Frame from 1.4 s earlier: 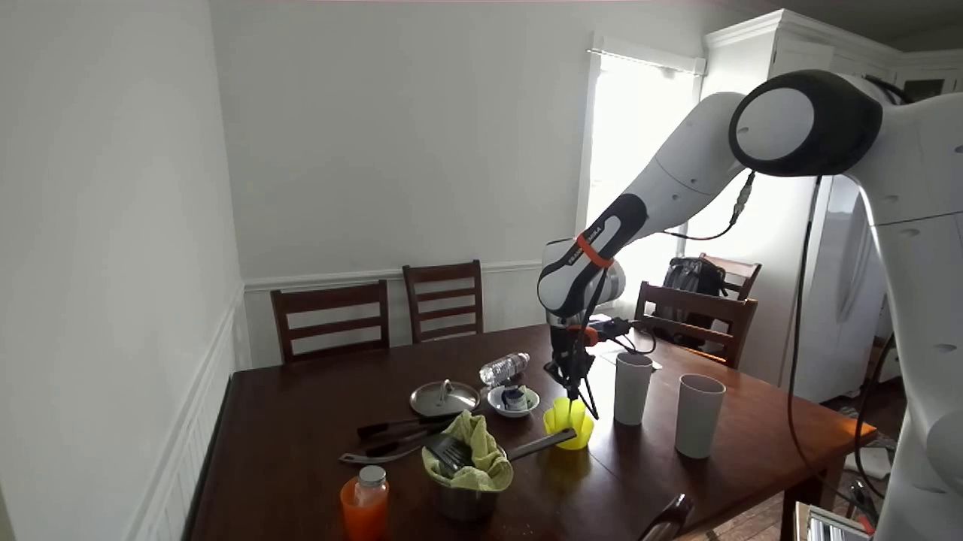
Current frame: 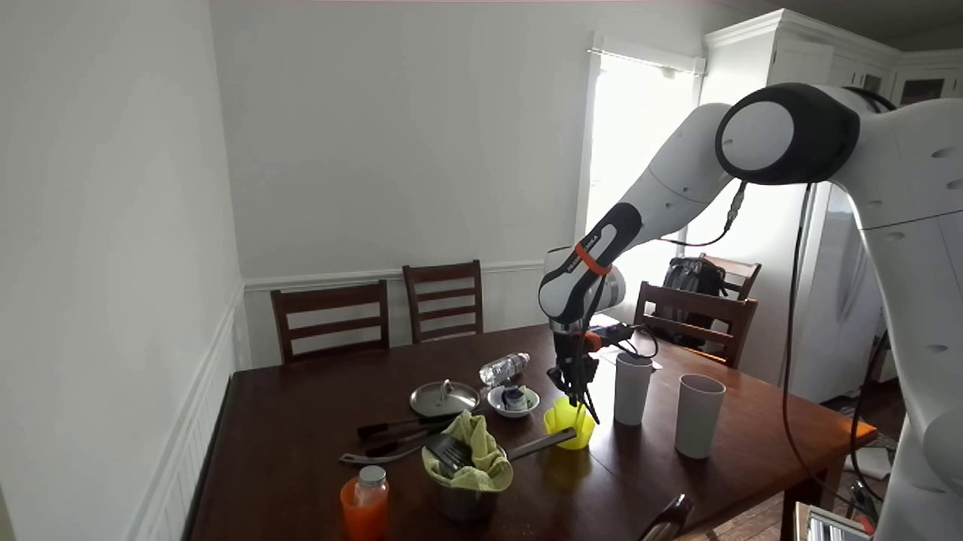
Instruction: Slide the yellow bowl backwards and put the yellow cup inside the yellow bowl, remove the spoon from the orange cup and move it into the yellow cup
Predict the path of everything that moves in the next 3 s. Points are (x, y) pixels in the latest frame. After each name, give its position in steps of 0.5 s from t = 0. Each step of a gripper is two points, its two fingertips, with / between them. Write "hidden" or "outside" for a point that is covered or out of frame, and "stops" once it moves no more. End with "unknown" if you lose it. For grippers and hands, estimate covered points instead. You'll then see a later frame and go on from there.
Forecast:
gripper: (581, 401)/(574, 404) (589, 397)/(569, 406) (591, 389)/(562, 401) (592, 370)/(562, 381) (597, 341)/(565, 350) (595, 323)/(562, 330) (595, 323)/(562, 330)

